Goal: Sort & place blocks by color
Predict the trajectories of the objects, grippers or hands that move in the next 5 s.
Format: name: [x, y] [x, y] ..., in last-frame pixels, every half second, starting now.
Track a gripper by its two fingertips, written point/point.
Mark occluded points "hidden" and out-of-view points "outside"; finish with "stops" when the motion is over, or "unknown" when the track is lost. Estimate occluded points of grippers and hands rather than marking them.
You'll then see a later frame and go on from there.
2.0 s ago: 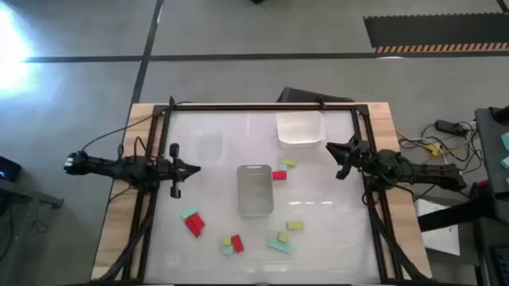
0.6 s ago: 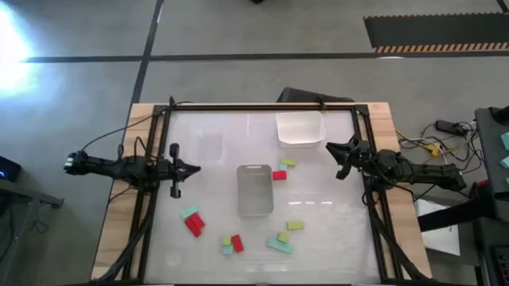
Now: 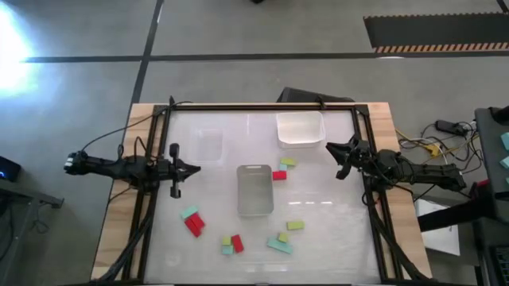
robot's left gripper: [202, 170]/[202, 170] [202, 170]/[202, 170] [198, 164]/[198, 164] [197, 161]/[197, 161] [210, 159]/[210, 159] [194, 192]/[194, 192] [187, 214]/[187, 214] [185, 210]/[186, 213] [188, 205]/[191, 213] stops

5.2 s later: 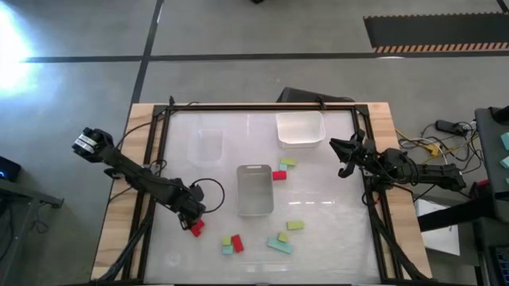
robot's left gripper: [185, 204]/[188, 212] [183, 204]/[188, 214] [183, 202]/[188, 213] [184, 203]/[187, 211] [184, 204]/[186, 209] [209, 199]/[210, 205] [209, 155]/[208, 160] [210, 129]/[208, 135] [204, 131]/[203, 136] [203, 133]/[202, 138] [208, 129]/[207, 134]

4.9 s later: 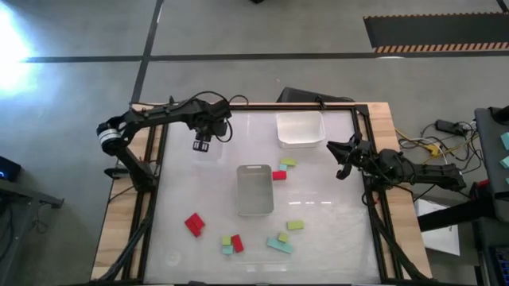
robot's left gripper: [207, 129]/[206, 135] [210, 131]/[210, 136] [209, 128]/[208, 135] [209, 131]/[211, 139] [241, 157]/[243, 167] [237, 153]/[240, 163] [232, 151]/[235, 161] stops
robot's right gripper: [325, 147]/[326, 145] [325, 147]/[326, 145] [325, 147]/[326, 145] [325, 147]/[326, 145] [323, 152]/[324, 150] [327, 147]/[327, 145] [328, 143]/[329, 141] [322, 139]/[323, 137] [303, 142]/[303, 140] [294, 150]/[294, 148] [289, 158]/[289, 156]

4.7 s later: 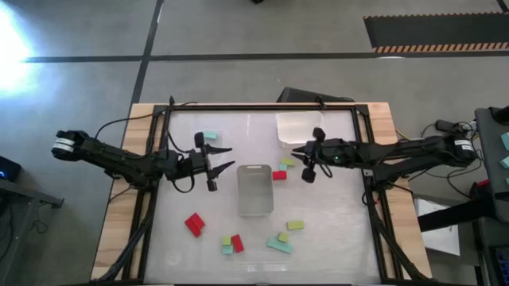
red rectangular block: [279, 176] [279, 176] [279, 176] [279, 176] [279, 176] [279, 176] [283, 174] [290, 158] [295, 135] [295, 126] [291, 126]
robot's right gripper: [291, 153]/[292, 151] [286, 157]/[287, 155] [288, 168]/[288, 166] [285, 176]/[285, 171] [280, 180]/[281, 170] [280, 177]/[280, 173] [284, 176]/[284, 171] [296, 167]/[297, 162] [296, 133]/[296, 127] [295, 123]/[296, 119] [293, 126]/[294, 121]

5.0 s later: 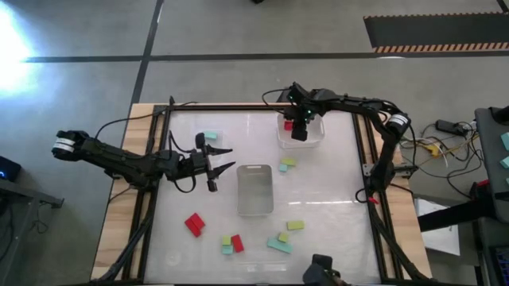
robot's left gripper: [233, 151]/[235, 161] [233, 151]/[235, 161] [233, 151]/[235, 161] [233, 151]/[235, 161] [233, 151]/[235, 161] [233, 151]/[235, 161] [233, 152]/[235, 162] [236, 173]/[237, 184] [237, 207]/[239, 217] [227, 235]/[228, 246] [226, 235]/[227, 245]
robot's right gripper: [293, 126]/[294, 121] [293, 126]/[294, 121] [293, 126]/[294, 121] [295, 127]/[297, 119] [289, 142]/[291, 136] [287, 176]/[288, 170] [288, 196]/[288, 192] [291, 198]/[291, 195] stops

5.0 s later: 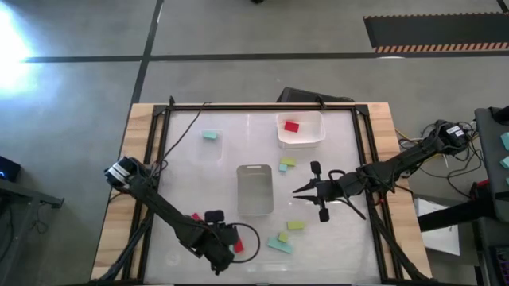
small yellow-green cube: hidden hidden hidden hidden hidden [249, 215] [254, 196] [258, 176] hidden hidden [255, 182]
robot's left gripper: [226, 235]/[227, 245] [226, 232]/[227, 246] [226, 232]/[227, 246] [226, 235]/[226, 242] [223, 233]/[224, 239] [243, 216]/[243, 224] [256, 179]/[256, 186] [256, 173]/[256, 179] [255, 178]/[255, 184] [255, 177]/[255, 186] [257, 175]/[258, 186]
robot's right gripper: [294, 197]/[293, 194] [294, 197]/[293, 194] [294, 197]/[293, 194] [294, 197]/[293, 194] [294, 197]/[293, 194] [298, 194]/[298, 191] [305, 190]/[305, 188] stops

